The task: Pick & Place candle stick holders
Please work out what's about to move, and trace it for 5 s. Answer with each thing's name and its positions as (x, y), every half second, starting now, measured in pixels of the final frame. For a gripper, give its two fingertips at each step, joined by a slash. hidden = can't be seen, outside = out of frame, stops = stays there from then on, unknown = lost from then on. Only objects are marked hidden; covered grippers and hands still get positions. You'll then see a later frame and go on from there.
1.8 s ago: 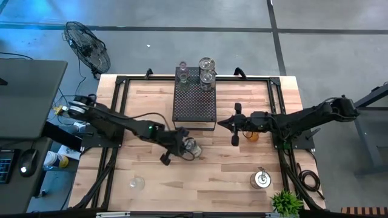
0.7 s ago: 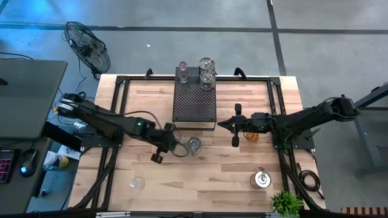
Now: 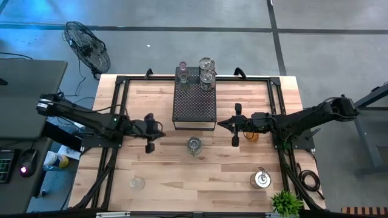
wide clear glass candle holder: (194, 146) (194, 146) (194, 146) (194, 146) (195, 145) (203, 145) (210, 150) stops
robot's left gripper: (166, 135)/(166, 135) (169, 118)/(169, 118) (166, 105)/(166, 105) stops
robot's right gripper: (217, 124)/(217, 124) (216, 121)/(216, 121) (212, 133)/(212, 133) (199, 141)/(201, 137) (201, 139)/(201, 139) (209, 140)/(209, 140) (218, 141)/(220, 140) (216, 155)/(216, 151) (212, 161)/(210, 155) (216, 160)/(211, 154) (213, 158)/(207, 155)

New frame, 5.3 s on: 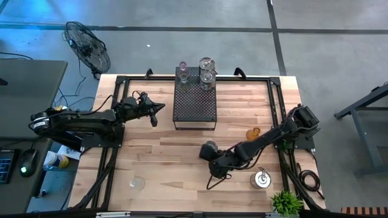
wide clear glass candle holder: (211, 150) (211, 150) hidden hidden hidden (211, 151) (210, 151) (206, 135) (203, 112) (206, 99) (207, 96)
robot's right gripper: (209, 158)/(206, 157) (205, 157)/(205, 157) (200, 151)/(200, 151) (207, 154)/(206, 150) (212, 159)/(211, 153) (213, 164)/(211, 158) (211, 158)/(211, 157) (206, 146)/(206, 146) (205, 108)/(205, 108) (206, 103)/(206, 103) (208, 99)/(208, 99)

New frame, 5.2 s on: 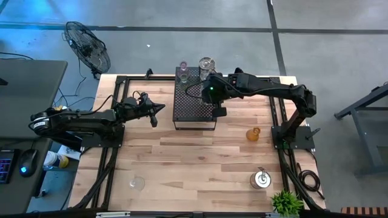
robot's left gripper: (165, 105)/(165, 105) (165, 106)/(165, 106) (165, 106)/(165, 106) (169, 111)/(169, 111) (163, 129)/(163, 129) (146, 162)/(146, 165) (134, 180)/(140, 189) (129, 180)/(138, 187) (130, 181)/(138, 187) (130, 182)/(136, 186) (151, 141)/(155, 146)
robot's right gripper: (208, 98)/(208, 97) (208, 98)/(208, 93) (213, 105)/(213, 102) (217, 114)/(217, 114) (221, 117)/(221, 117) (226, 121)/(226, 121) stops

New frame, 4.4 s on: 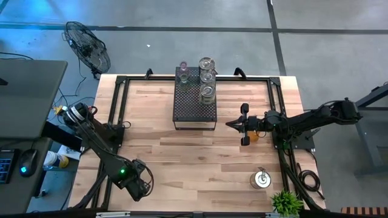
robot's left gripper: (130, 182)/(135, 186) (145, 153)/(150, 158) (166, 102)/(169, 107) (176, 95)/(179, 100) (179, 91)/(182, 97) (179, 89)/(182, 95) (178, 90)/(180, 97) (178, 89)/(181, 97) (179, 85)/(181, 93) (159, 105)/(160, 106) (169, 102)/(169, 102)

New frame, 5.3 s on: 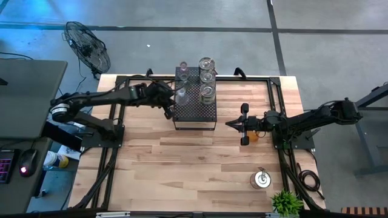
robot's left gripper: (175, 102)/(175, 102) (178, 99)/(178, 99) (175, 107)/(175, 107) (170, 107)/(170, 107) (170, 107)/(170, 107) (170, 107)/(170, 107) (170, 107)/(170, 107) (169, 108)/(169, 108) (168, 109)/(168, 109) (168, 111)/(168, 111) (168, 112)/(168, 112)
robot's right gripper: (226, 124)/(226, 123) (226, 123)/(226, 123) (219, 119)/(219, 119) (208, 108)/(208, 108) (209, 100)/(209, 100) (208, 101)/(208, 101) (208, 100)/(208, 100) (209, 98)/(209, 98) (220, 125)/(220, 125) (219, 152)/(219, 152) (223, 161)/(223, 161)

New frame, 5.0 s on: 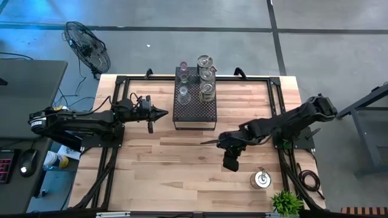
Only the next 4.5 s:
robot's right gripper: (223, 161)/(223, 161) (227, 163)/(227, 163) (227, 151)/(227, 151) (216, 126)/(216, 126) (217, 141)/(217, 141) (221, 157)/(221, 157) (253, 165)/(253, 165) (258, 172)/(259, 171) stops

